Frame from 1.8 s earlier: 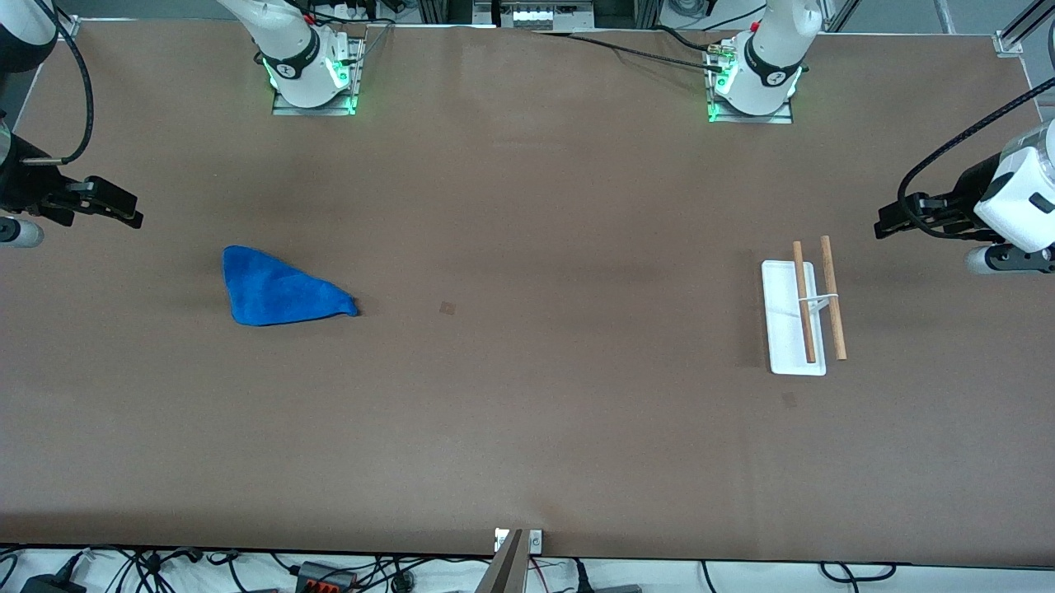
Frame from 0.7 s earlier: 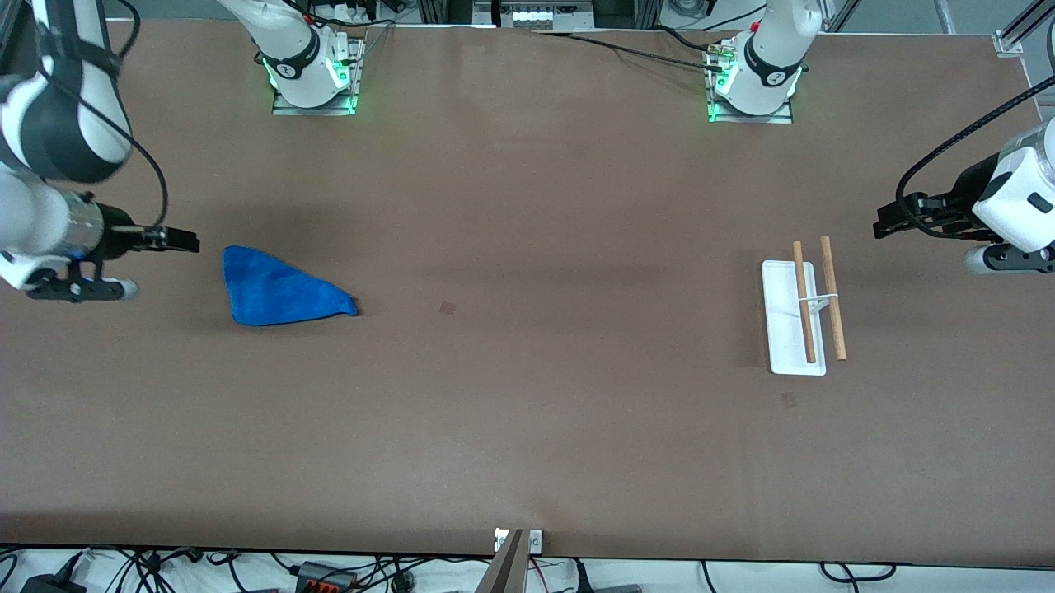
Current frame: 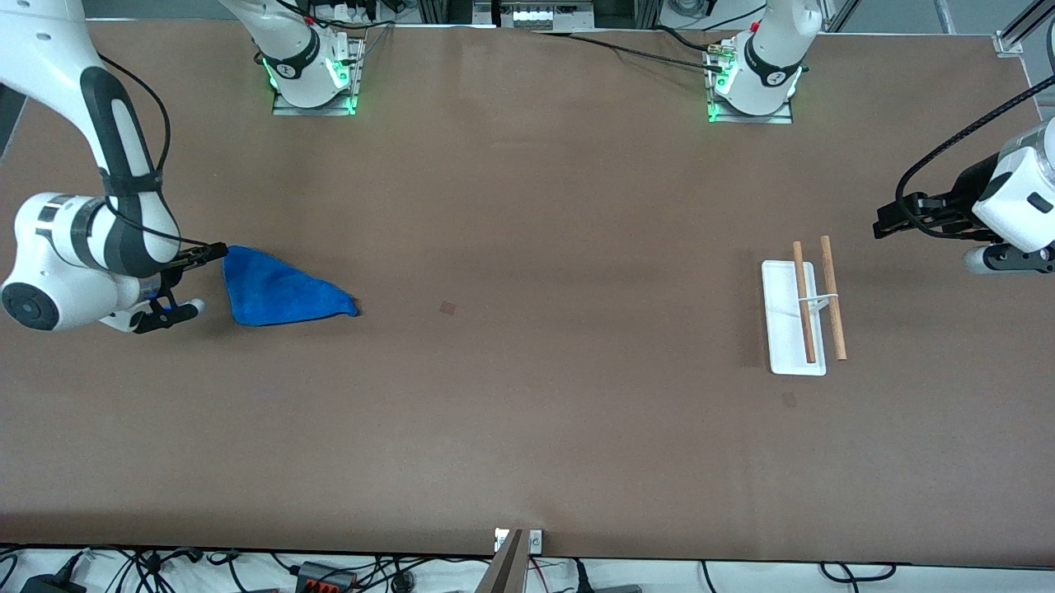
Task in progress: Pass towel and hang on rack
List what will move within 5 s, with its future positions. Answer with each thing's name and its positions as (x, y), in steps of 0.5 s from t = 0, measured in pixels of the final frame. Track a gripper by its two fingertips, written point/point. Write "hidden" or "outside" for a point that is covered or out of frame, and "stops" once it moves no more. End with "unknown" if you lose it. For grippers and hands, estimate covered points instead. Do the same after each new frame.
blue towel: (280, 290) (280, 290) (280, 290) (280, 290) (280, 290) (280, 290) (280, 292) (290, 295) (353, 302) (484, 289) (568, 269)
robot's left gripper: (878, 231)/(941, 229) (878, 231)/(941, 229) (878, 231)/(941, 229) (878, 231)/(941, 229) (878, 231)/(941, 229) (878, 231)/(941, 229) (878, 231)/(941, 229) (878, 231)/(941, 229) (878, 232)/(941, 230) (833, 250)/(887, 254) (805, 244)/(857, 261)
robot's right gripper: (182, 260)/(222, 248) (197, 260)/(234, 248) (204, 263)/(242, 248) (209, 265)/(247, 249) (218, 261)/(250, 247) (227, 257)/(243, 250) (231, 256)/(232, 255) (234, 263)/(235, 262) (320, 263)/(321, 262) (476, 238)/(477, 238) (580, 210)/(581, 210)

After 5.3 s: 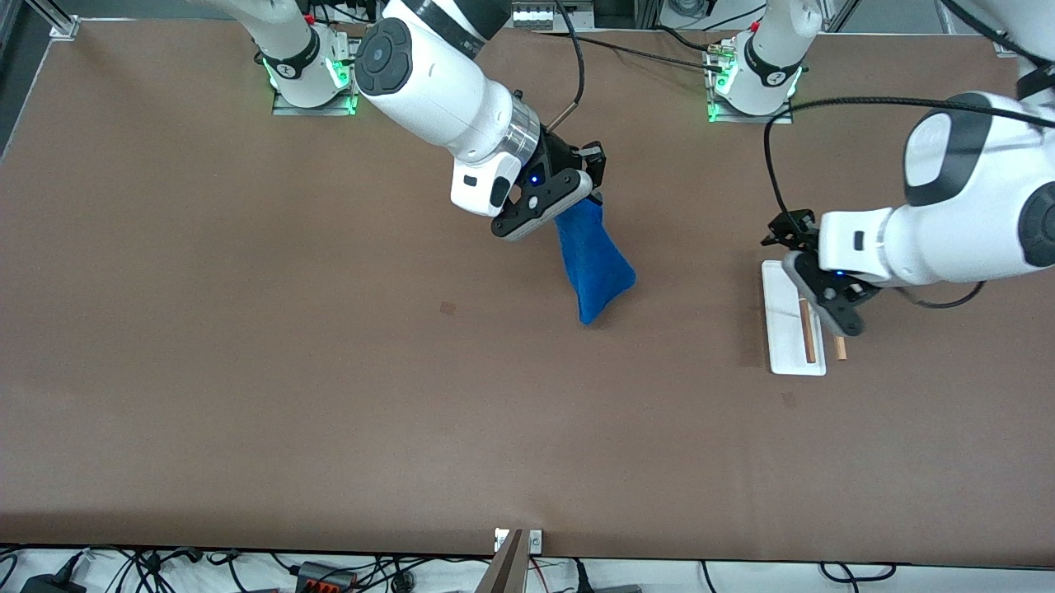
blue towel: (593, 259) (579, 264) (583, 265) (588, 268) (589, 266) (591, 265) (605, 271) (677, 286) (790, 288) (848, 300) (859, 307)
robot's left gripper: (768, 242)/(802, 285) (705, 250)/(697, 303) (648, 256)/(633, 306) (612, 247)/(593, 294) (611, 252)/(599, 280) (606, 263)/(606, 264) (615, 266)/(615, 267) (691, 266)/(690, 267) (807, 271)/(807, 273) (882, 281)/(882, 283) (897, 298)/(897, 300)
robot's right gripper: (595, 203)/(596, 202) (592, 207)/(593, 206) (595, 207)/(596, 206) (602, 209)/(603, 208) (604, 208)/(605, 207) (606, 205)/(607, 205) (595, 212)/(618, 198) (506, 269)/(559, 248) (436, 276)/(489, 269) (348, 283)/(403, 287) (292, 250)/(349, 260)

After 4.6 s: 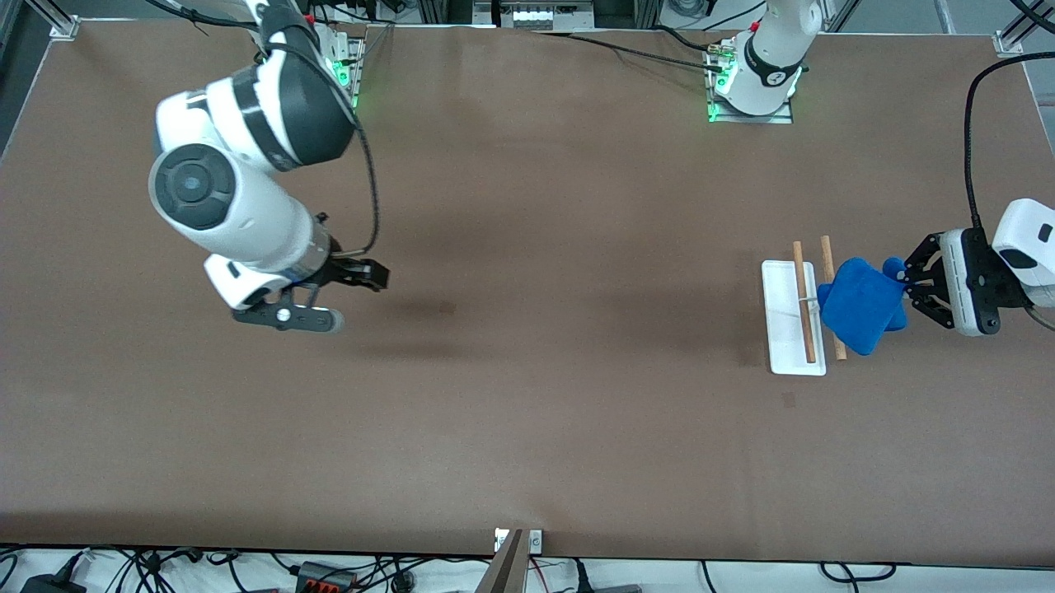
blue towel: (862, 303) (858, 308) (853, 313) (849, 316) (846, 315) (857, 319) (867, 322) (854, 324) (839, 324) (830, 318) (817, 307)
robot's left gripper: (886, 285)/(886, 286) (904, 305)/(905, 306) (895, 305)/(895, 306) (880, 282)/(881, 283) (870, 289)/(871, 290) (882, 298)/(882, 300) (895, 303)/(896, 304) (885, 301)/(885, 303) (856, 299)/(856, 300) (838, 289)/(839, 291) (842, 281)/(842, 282)
robot's right gripper: (320, 278)/(376, 285) (294, 250)/(350, 260) (246, 270)/(302, 283) (156, 285)/(214, 292) (47, 271)/(112, 276) (55, 254)/(121, 257) (72, 245)/(137, 247) (90, 215)/(152, 216) (74, 217)/(139, 219) stops

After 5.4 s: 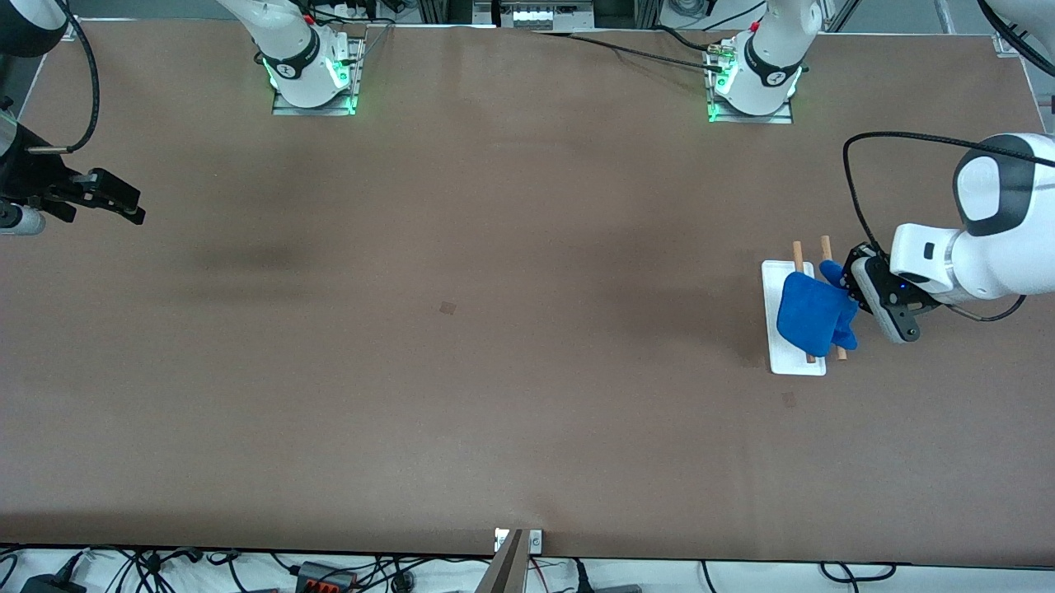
robot's left gripper: (836, 289)/(837, 290) (849, 308)/(850, 309) (844, 311)/(845, 312) (846, 300)/(847, 302) (841, 298)/(842, 299) (834, 292)/(844, 306) (831, 273)/(862, 314) (850, 266)/(885, 309) (868, 263)/(912, 303) (880, 254)/(929, 292) (864, 241)/(925, 258)

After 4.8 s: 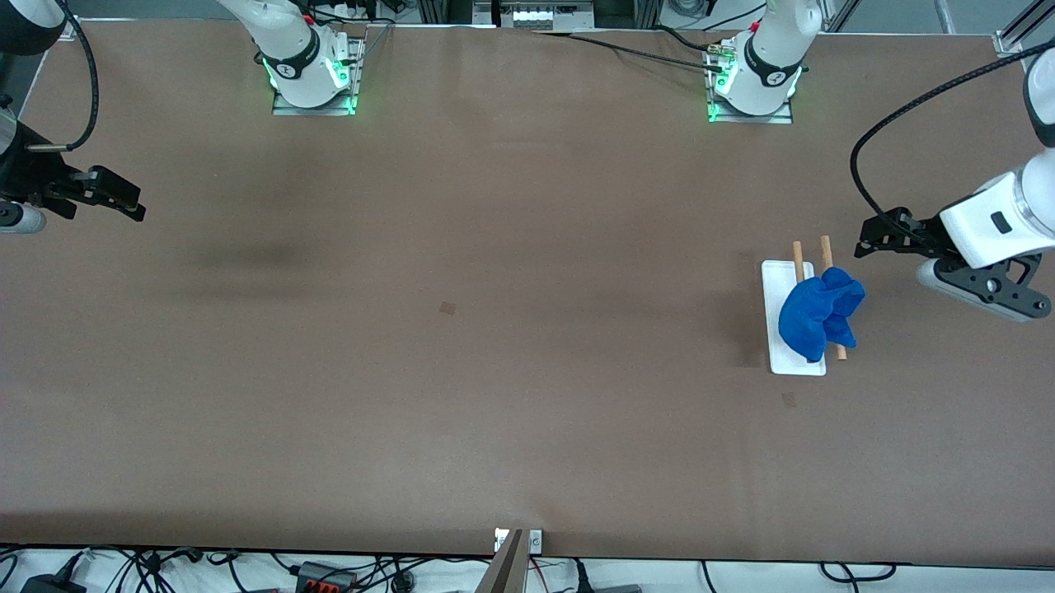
robot's left gripper: (860, 252)/(919, 276) (883, 223)/(945, 236) (885, 214)/(947, 226) (887, 215)/(948, 226) (882, 201)/(941, 213) (890, 206)/(951, 218) (897, 204)/(960, 216) (894, 199)/(958, 212) (903, 199)/(967, 211) stops

